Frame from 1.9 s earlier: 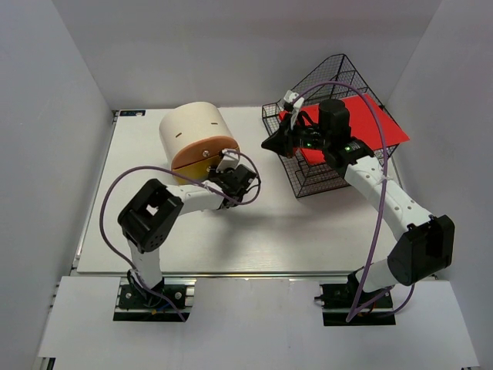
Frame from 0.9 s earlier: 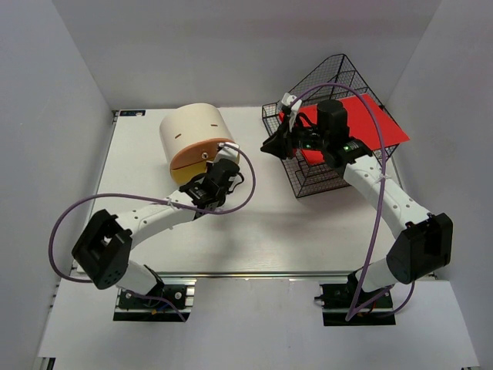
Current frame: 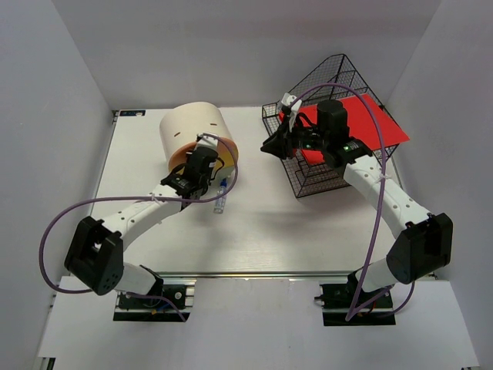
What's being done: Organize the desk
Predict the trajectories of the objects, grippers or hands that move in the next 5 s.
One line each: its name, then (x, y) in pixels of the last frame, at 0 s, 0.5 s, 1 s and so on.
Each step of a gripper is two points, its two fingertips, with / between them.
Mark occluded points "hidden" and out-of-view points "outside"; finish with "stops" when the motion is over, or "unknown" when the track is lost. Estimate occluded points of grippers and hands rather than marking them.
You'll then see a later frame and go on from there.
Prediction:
grey drawer with brass knob: (207, 176) (206, 175) hidden hidden hidden hidden hidden hidden hidden (211, 186) (211, 186)
robot's left gripper: (193, 169)/(201, 171) (207, 167)/(207, 167) (213, 190)/(215, 191) (209, 187)/(219, 192) (204, 179)/(211, 181) (203, 182)/(210, 184) (203, 179)/(209, 180) (205, 180)/(210, 181) (211, 189)/(217, 190) (212, 193)/(218, 194) (212, 195)/(217, 197)
robot's right gripper: (261, 148)/(263, 144) (261, 147)/(263, 143) (261, 147)/(263, 143) (261, 147)/(263, 143) (262, 147)/(264, 143) (263, 146)/(265, 142) (264, 145)/(266, 141) (265, 145)/(267, 141) (265, 145)/(267, 141) (265, 148)/(267, 145) (247, 144)/(248, 143)

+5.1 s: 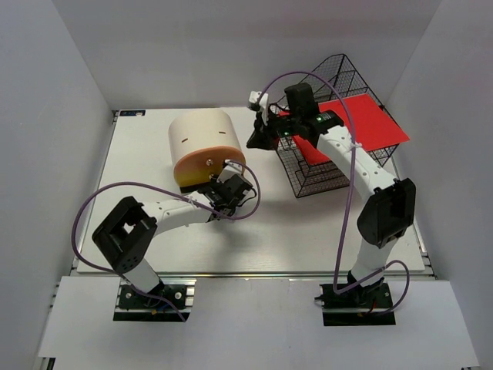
robot's left gripper: (212, 196)/(217, 197) (211, 196)/(217, 198) (211, 195)/(216, 197) (212, 192)/(218, 194) (214, 197)/(219, 199) (211, 200)/(224, 203) (227, 202)/(227, 202) (224, 208)/(238, 215) (228, 206)/(235, 209) (240, 204)/(246, 210) (222, 182)/(226, 191)
robot's right gripper: (246, 146)/(246, 145) (237, 164)/(237, 163) (229, 158)/(229, 158) (226, 154)/(227, 154) (230, 162)/(230, 161) (236, 166)/(239, 155) (247, 167)/(247, 167) (268, 155)/(271, 148) (275, 153)/(279, 147) (281, 149)/(284, 144) (285, 150)/(289, 144)

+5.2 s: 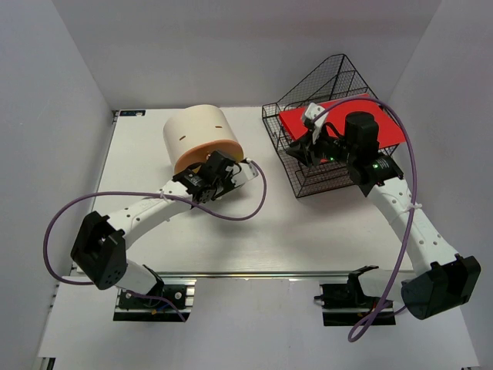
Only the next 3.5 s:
grey drawer with brass knob: (214, 187) (214, 187) (214, 187) (214, 187) (212, 180) stops
robot's left gripper: (214, 179)/(218, 187) (210, 172)/(217, 185) (208, 164)/(209, 165) (178, 165)/(203, 172) (171, 173)/(196, 178) (171, 175)/(196, 180) (172, 176)/(200, 182) (180, 181)/(206, 186)
robot's right gripper: (286, 151)/(289, 145) (286, 152)/(289, 147) (270, 174)/(270, 174) (235, 199)/(235, 199) (228, 184)/(228, 184) (226, 175)/(226, 175) (231, 186)/(232, 177) (236, 160)/(252, 137)

